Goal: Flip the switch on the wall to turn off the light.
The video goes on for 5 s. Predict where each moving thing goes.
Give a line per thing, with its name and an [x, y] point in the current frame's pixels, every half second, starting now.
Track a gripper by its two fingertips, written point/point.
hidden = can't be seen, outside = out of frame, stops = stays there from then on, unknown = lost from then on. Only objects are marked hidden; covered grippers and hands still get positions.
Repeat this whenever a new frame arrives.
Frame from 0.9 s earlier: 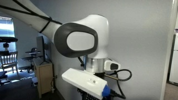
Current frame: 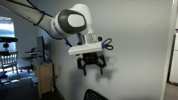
black two-finger gripper: [85, 76]/[102, 75] [85, 73]/[101, 71] [84, 67]/[98, 61] [82, 63]/[93, 58] [83, 61]/[93, 55] [85, 55]/[93, 48] [88, 53]/[95, 46] [90, 52]/[96, 46] [91, 54]/[97, 47] [89, 58]/[97, 53] [88, 59]/[96, 55]

